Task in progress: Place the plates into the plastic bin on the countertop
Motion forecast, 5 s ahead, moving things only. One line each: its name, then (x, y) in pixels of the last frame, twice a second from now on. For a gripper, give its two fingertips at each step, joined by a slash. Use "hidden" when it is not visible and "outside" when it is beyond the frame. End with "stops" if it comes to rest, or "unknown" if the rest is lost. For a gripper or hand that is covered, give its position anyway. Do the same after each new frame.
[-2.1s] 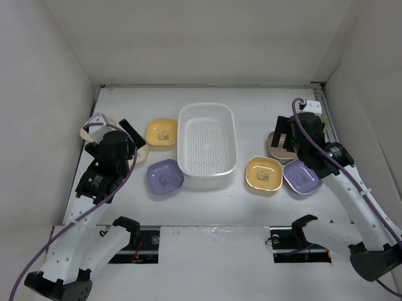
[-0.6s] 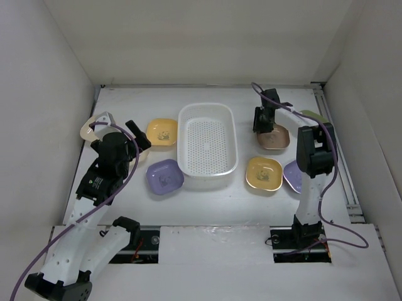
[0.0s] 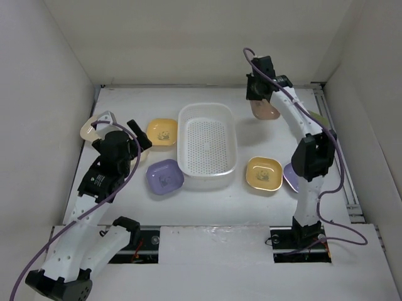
brown plate: (264, 107) (220, 123) (210, 131) (209, 136) (209, 136) (209, 136) (209, 136) (209, 136) (209, 136) hidden hidden
green plate: (310, 125) (310, 125) (310, 125) (310, 125) (311, 126) (312, 128) (278, 111) (224, 86) (213, 119) (209, 134) (209, 136)
robot's left gripper: (121, 146)/(144, 133) (118, 146)/(141, 133) (117, 146)/(140, 133) (116, 146)/(139, 133) (119, 146)/(142, 134) (120, 146)/(143, 134) (121, 146)/(144, 134) (122, 146)/(145, 134) (125, 148)/(147, 136) (137, 167)/(156, 152) (143, 183)/(159, 168)
robot's right gripper: (249, 98)/(249, 98) (197, 113)/(197, 113) (194, 128)/(199, 127) (234, 83)/(255, 87) (316, 130)/(331, 144) (315, 138)/(327, 149) (308, 130)/(308, 130) (246, 90)/(246, 90) (232, 123)/(232, 123) (224, 128)/(228, 128) (213, 121)/(233, 118)

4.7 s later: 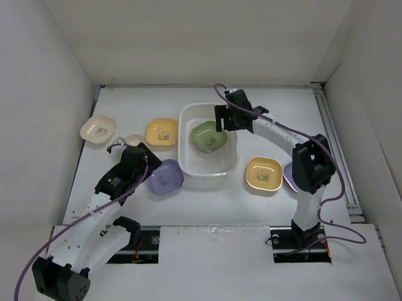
purple plate: (165, 177) (165, 177) (165, 172) (157, 154) (181, 120) (214, 112) (212, 121) (214, 132) stops
robot's left gripper: (140, 175)/(157, 159) (144, 186)/(157, 172) (152, 185)/(153, 184) (148, 170)/(148, 169) (169, 133)/(169, 132) (201, 124)/(201, 124) (200, 135)/(201, 134) (201, 146)/(217, 131) (183, 127)/(202, 112) (169, 135)/(190, 123) (164, 135)/(185, 123)
robot's right gripper: (218, 128)/(234, 126) (211, 114)/(231, 110) (215, 108)/(237, 105) (219, 105)/(241, 102) (238, 99)/(260, 99) (250, 108)/(272, 109) (258, 112)/(280, 114) (265, 129)/(287, 134) (267, 163)/(287, 172) (266, 176)/(283, 186) (270, 185)/(276, 189)

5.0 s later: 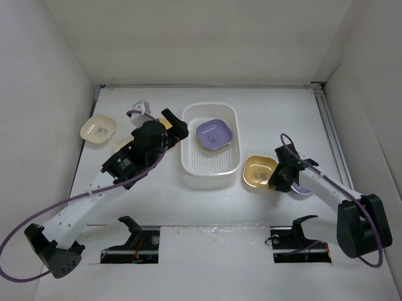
yellow plate: (261, 172) (261, 161) (270, 126) (234, 124) (218, 127) (215, 132) stops
cream plate: (131, 150) (131, 150) (131, 150) (131, 150) (131, 150) (131, 150) (131, 150) (131, 150) (123, 155) (122, 122) (209, 109)
robot's left gripper: (164, 135)/(185, 123) (163, 136)/(184, 124) (156, 134)/(176, 121) (128, 138)/(140, 118) (109, 158)/(119, 137) (100, 164)/(111, 143) (101, 177)/(113, 158) (105, 174)/(118, 158) (110, 169)/(111, 167) (106, 140)/(107, 140) (192, 118)/(193, 117)
robot's right gripper: (270, 185)/(276, 189) (276, 173)/(276, 173) (288, 128)/(288, 128) (240, 115)/(240, 115) (235, 123)/(237, 123) (221, 125)/(238, 123) (216, 117)/(234, 114) (215, 125)/(232, 122) (220, 123)/(237, 120) (229, 116)/(246, 114) (259, 103)/(278, 107)

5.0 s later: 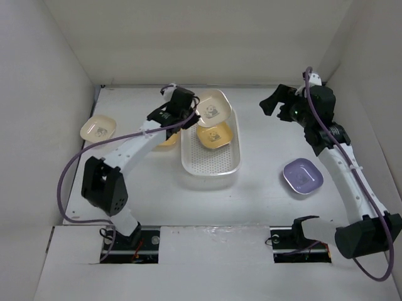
cream plate: (212, 108) (212, 111) (215, 132) (215, 132) (215, 132) (215, 132) (215, 132) (215, 132) (215, 132) (215, 132) hidden
purple plate: (303, 176) (303, 176) (303, 176) (303, 176) (303, 175) (304, 171) (295, 159) (232, 116) (217, 128) (215, 132) (215, 132)
robot's left gripper: (195, 118)/(196, 117) (199, 123)/(199, 122) (202, 139)/(207, 134) (186, 118)/(205, 102) (128, 122)/(145, 107) (135, 121)/(153, 108) (137, 124)/(155, 111) (139, 135)/(156, 122) (130, 139)/(146, 124) (131, 140)/(147, 125) (139, 148)/(153, 137)
robot's right gripper: (260, 103)/(279, 106) (264, 103)/(283, 108) (264, 106)/(283, 110) (279, 125)/(296, 136) (290, 157)/(302, 172) (293, 156)/(295, 159) (292, 144)/(292, 144) (218, 98)/(218, 98) (202, 126)/(202, 126) (194, 130)/(210, 121) (195, 114)/(215, 103)

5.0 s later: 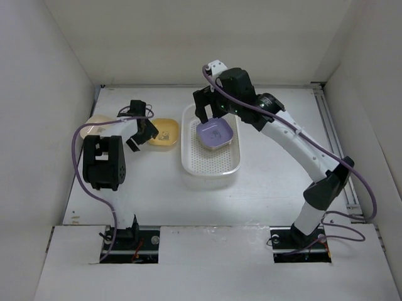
yellow plate: (162, 132) (154, 123) (199, 100) (213, 115) (219, 125) (216, 129) stops
cream plate: (98, 129) (98, 129) (98, 129) (98, 129) (98, 129) (98, 129) (98, 129) (98, 129) (99, 129) (108, 131) (143, 121)
robot's left gripper: (139, 148)/(153, 139) (141, 133)/(141, 132) (185, 115)/(185, 114) (203, 133)/(204, 132) (211, 136)/(212, 135) (206, 140)/(213, 123) (149, 117)/(159, 96) (112, 120)/(126, 105) (106, 132)/(120, 117) (116, 128)/(117, 127) (156, 105)/(156, 105)
robot's right gripper: (196, 113)/(216, 102) (204, 120)/(224, 110) (240, 106)/(263, 104) (251, 104)/(274, 103) (253, 105)/(276, 105) (253, 106)/(275, 105) (250, 107)/(271, 105) (239, 114)/(259, 110) (235, 117)/(254, 111) (235, 116)/(255, 111) (245, 109)/(267, 107)

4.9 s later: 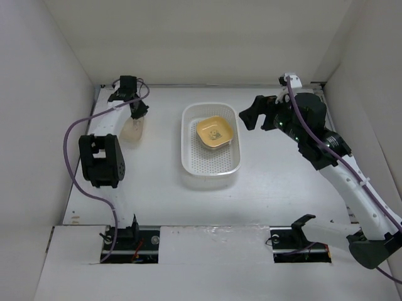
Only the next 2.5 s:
cream plate: (130, 127) (199, 96) (212, 125) (215, 131) stops
robot's left gripper: (144, 114)/(145, 113) (216, 86)/(217, 86) (228, 120)/(229, 120) (218, 124)/(240, 124) (191, 110)/(217, 106) (123, 132)/(149, 119)
robot's right gripper: (241, 112)/(262, 108) (259, 102)/(282, 102) (276, 97)/(300, 99) (277, 98)/(301, 100) (275, 103)/(300, 105) (287, 128)/(313, 131)

